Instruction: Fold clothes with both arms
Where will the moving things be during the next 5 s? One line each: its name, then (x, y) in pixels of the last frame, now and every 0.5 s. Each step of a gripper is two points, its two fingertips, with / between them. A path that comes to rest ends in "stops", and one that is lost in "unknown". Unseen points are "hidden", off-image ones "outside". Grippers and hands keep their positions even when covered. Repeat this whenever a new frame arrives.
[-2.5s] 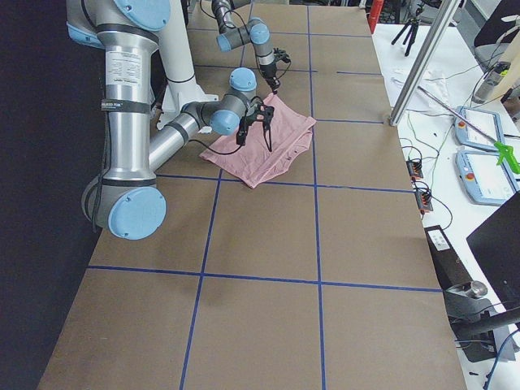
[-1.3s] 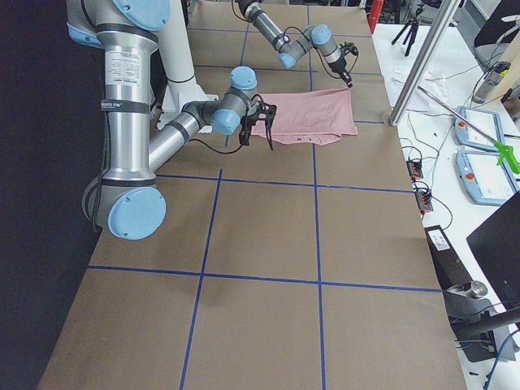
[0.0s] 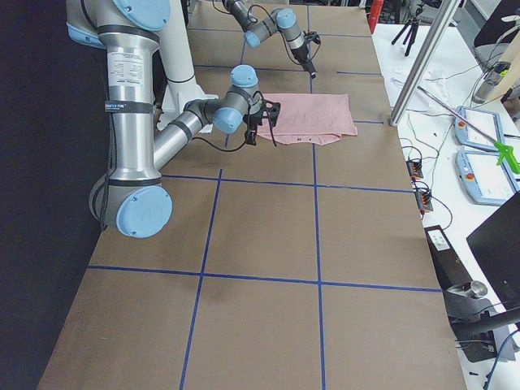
robot's left gripper: (307, 71)/(314, 78) (271, 81)/(280, 88) (255, 88)/(264, 96) (250, 90)/(258, 98) (250, 93)/(257, 99) (253, 94)/(257, 98) (254, 94)/(255, 95) stops
robot's right gripper: (260, 126)/(254, 144) (261, 126)/(256, 144) (262, 124)/(256, 142) (263, 124)/(258, 143) (264, 124)/(259, 142) (264, 124)/(259, 142) (264, 124)/(259, 142) (267, 124)/(259, 142) (270, 121)/(261, 135) (273, 116)/(264, 129) (271, 122)/(262, 134)

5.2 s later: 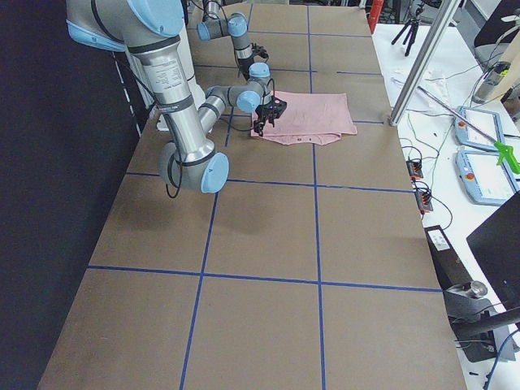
pink shirt: (304, 118) (304, 118) (304, 118) (303, 118) (302, 118) (300, 119) (298, 120) (294, 120) (289, 120) (288, 120) (293, 121)
robot's left gripper: (254, 90)/(254, 91) (253, 90)/(254, 91) (253, 91)/(253, 91) (253, 91)/(253, 91) (253, 91)/(254, 91) (253, 91)/(253, 91) (253, 91)/(254, 91) (248, 88)/(249, 88) (237, 88)/(238, 88) (244, 84)/(244, 84) (259, 83)/(259, 83)
robot's right gripper: (270, 124)/(261, 136) (268, 127)/(260, 139) (268, 129)/(259, 140) (266, 130)/(259, 140) (264, 133)/(260, 139) (262, 135)/(262, 136) (262, 133)/(261, 133) (252, 126)/(251, 127) (244, 121)/(244, 121) (253, 120)/(252, 121) (265, 124)/(264, 125)

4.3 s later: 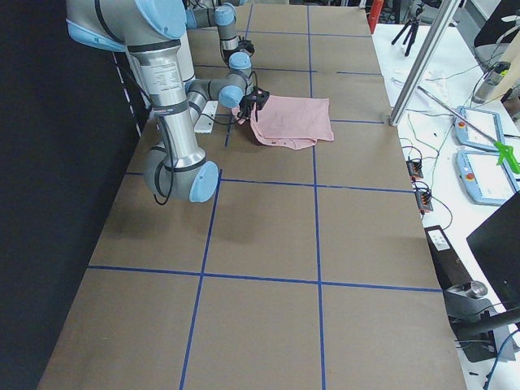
pink shirt: (286, 119) (291, 121) (296, 122) (302, 123) (309, 124) (315, 125) stops
robot's left gripper: (239, 86)/(239, 86) (254, 82)/(254, 82) (266, 85)/(267, 85) (294, 88)/(294, 88) (322, 88)/(324, 88) (325, 83)/(334, 87) (328, 59)/(335, 64) (320, 20)/(322, 28) outside outside outside/(294, 1)
robot's right gripper: (249, 120)/(248, 121) (260, 122)/(260, 122) (273, 126)/(272, 126) (298, 125)/(297, 125) (338, 126)/(336, 129) (357, 122)/(351, 135) (371, 139)/(367, 155) (356, 186)/(360, 207) (329, 232)/(335, 260) (316, 227)/(323, 256) (306, 229)/(311, 258)

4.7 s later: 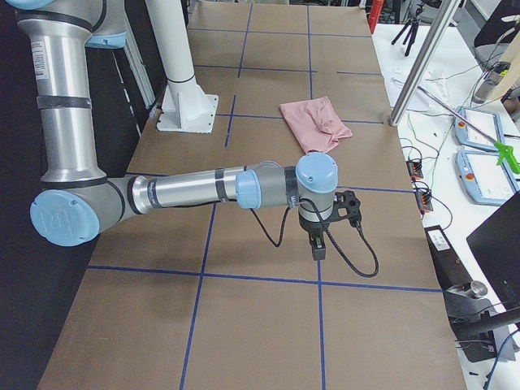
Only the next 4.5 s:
robot's right gripper: (310, 226)/(316, 255) (303, 232)/(306, 261) (292, 251)/(290, 280) (293, 255)/(291, 284) stops

